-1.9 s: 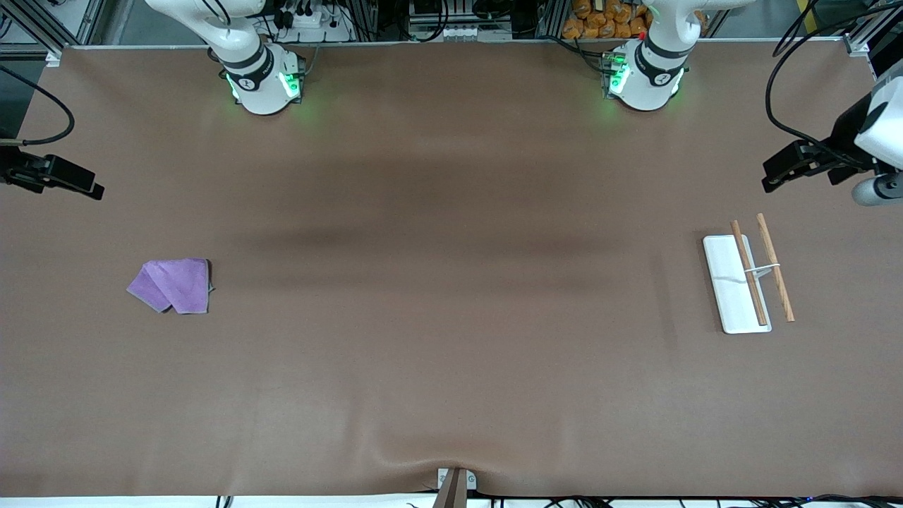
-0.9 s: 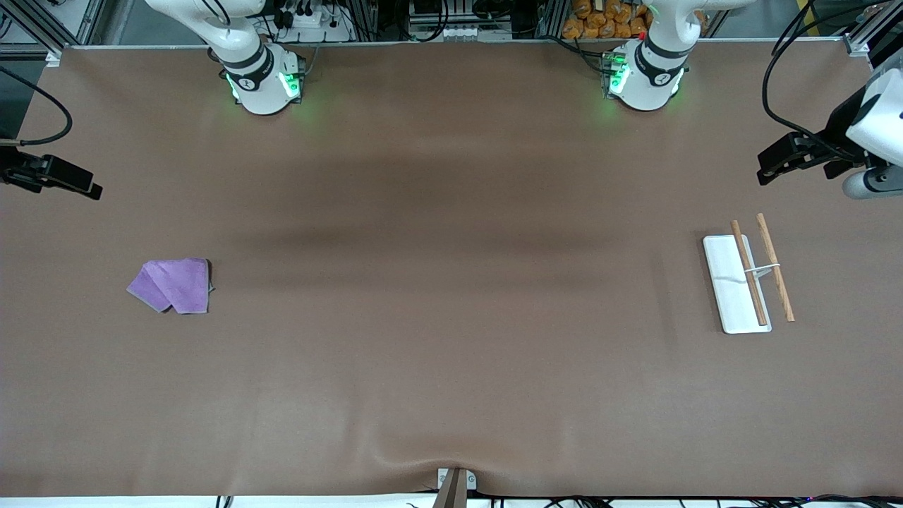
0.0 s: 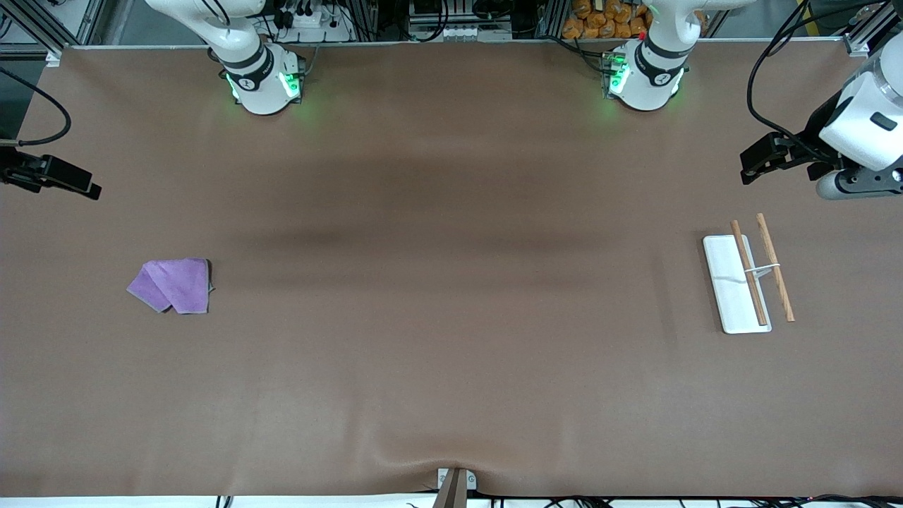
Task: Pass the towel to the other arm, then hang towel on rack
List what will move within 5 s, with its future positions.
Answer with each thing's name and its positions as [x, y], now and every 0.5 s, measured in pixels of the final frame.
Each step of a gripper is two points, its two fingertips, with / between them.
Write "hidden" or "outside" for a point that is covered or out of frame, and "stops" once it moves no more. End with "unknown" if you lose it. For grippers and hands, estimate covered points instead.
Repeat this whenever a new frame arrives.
robot's right gripper: [43, 187]/[97, 193] [43, 187]/[97, 193] [45, 191]/[99, 197] [67, 200]/[117, 205] [101, 238]/[143, 234] [114, 268]/[150, 255] [117, 281]/[145, 257] [134, 279]/[153, 250] [147, 278]/[160, 257] [155, 274]/[161, 264] [160, 265]/[160, 264]

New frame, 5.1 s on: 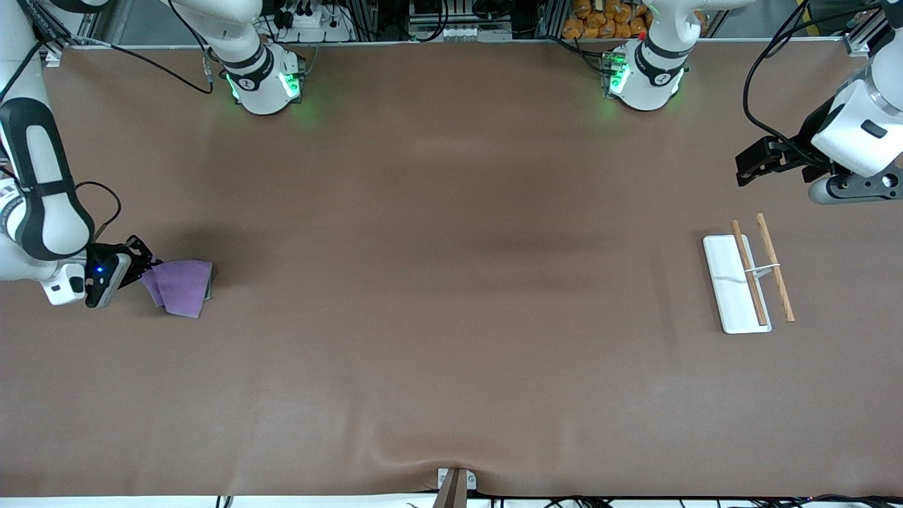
purple towel: [179, 286] [188, 274] [223, 261] [283, 248] [372, 224] [425, 206] [449, 207] [473, 207] [480, 207] stops
robot's left gripper: [742, 181]/[802, 177] [743, 181]/[802, 177] [732, 180]/[790, 177] [679, 180]/[730, 170] [629, 207]/[670, 189] [592, 242]/[623, 220] [535, 245]/[571, 225] [504, 246]/[541, 227] [478, 254]/[513, 235] [466, 247]/[493, 234] [470, 246]/[485, 238]
robot's right gripper: [160, 264]/[160, 263] [174, 251]/[174, 250] [213, 238]/[214, 237] [271, 225]/[272, 224] [372, 191]/[373, 190] [455, 174]/[457, 174] [482, 192]/[483, 192] [489, 190]/[490, 190] stops

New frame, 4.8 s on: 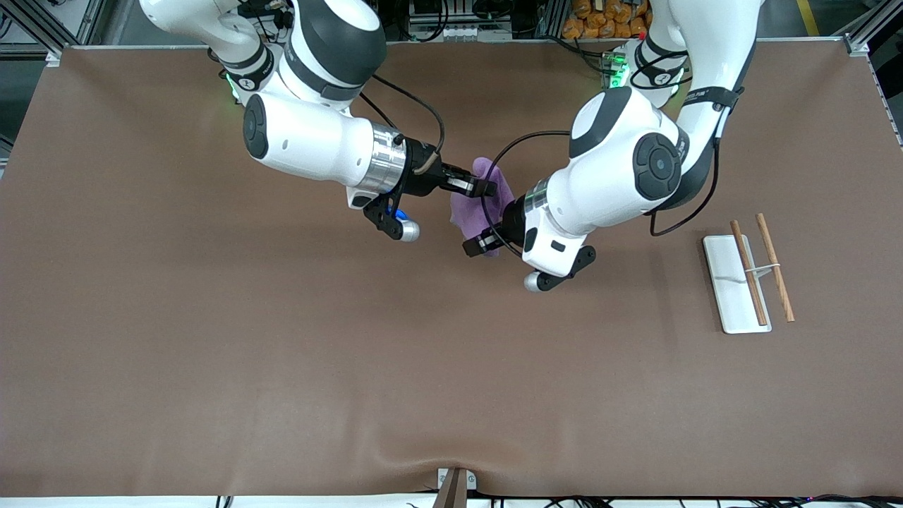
purple towel: [480, 207] [486, 210] [532, 228] [613, 244] [664, 253] [688, 263] [712, 273] [728, 275] [738, 271] [747, 265] [757, 264]
robot's left gripper: [467, 248]/[490, 236] [479, 244]/[480, 244] [533, 247]/[534, 246] [624, 243]/[625, 243] [695, 250]/[697, 249] [722, 272]/[723, 271] [746, 279]/[748, 279] [756, 283]/[757, 282] [776, 271]/[777, 271] [789, 269]/[791, 268] [803, 267]/[805, 267]
robot's right gripper: [493, 188]/[495, 188] [493, 188]/[495, 188] [484, 185]/[501, 193] [431, 191]/[465, 208] [296, 229]/[333, 238] [199, 240]/[244, 236] [99, 227]/[151, 225] [54, 202]/[110, 200] [68, 202]/[122, 200] [65, 194]/[122, 190] [48, 188]/[109, 183]

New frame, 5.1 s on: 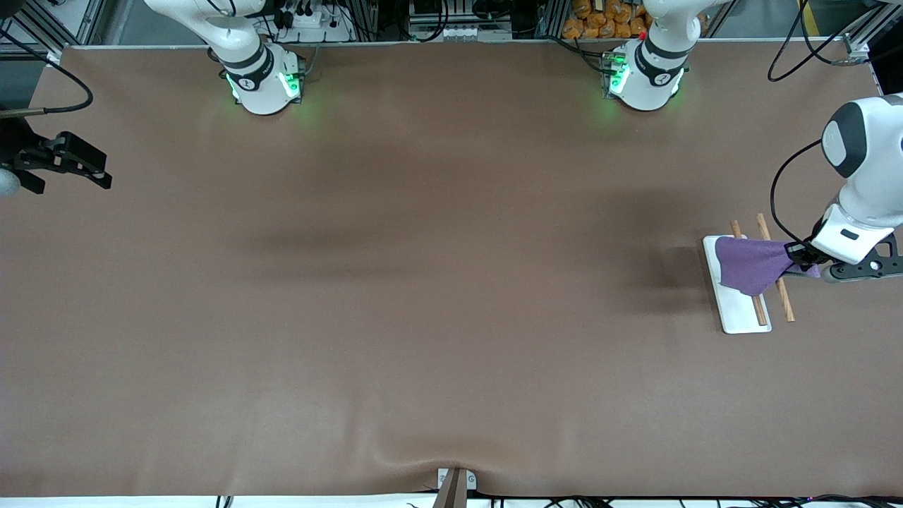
robot's left gripper: [805, 267]/[806, 267] [812, 267]/[814, 267] [809, 272]/[810, 272] [801, 274]/[803, 274] [805, 265]/[807, 265] [803, 262]/[807, 261] [792, 262]/[824, 260] [806, 259]/[855, 261] [813, 245]/[870, 248] [766, 233]/[825, 230] [765, 221]/[826, 218]

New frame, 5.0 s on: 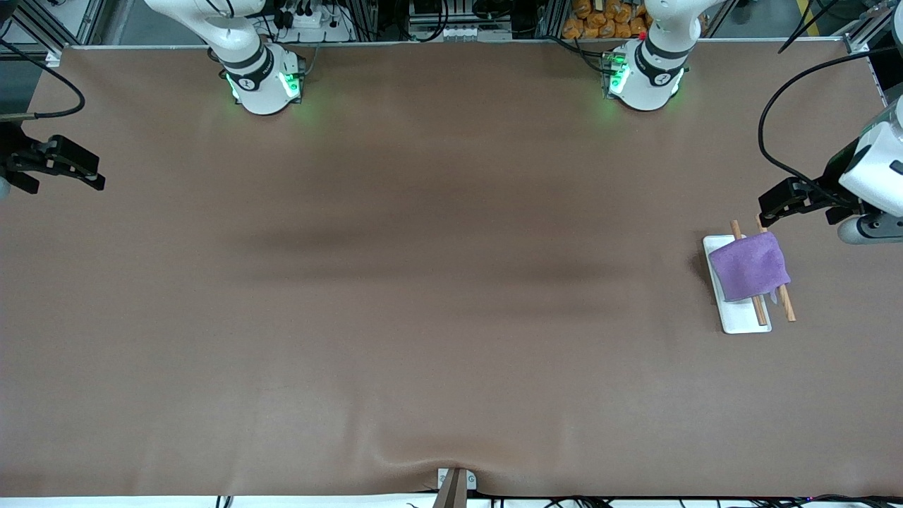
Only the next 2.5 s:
robot's left gripper: [765, 222]/[826, 219] [771, 200]/[834, 196] [764, 164]/[827, 160] [759, 152]/[820, 144] [766, 156]/[824, 147] unknown

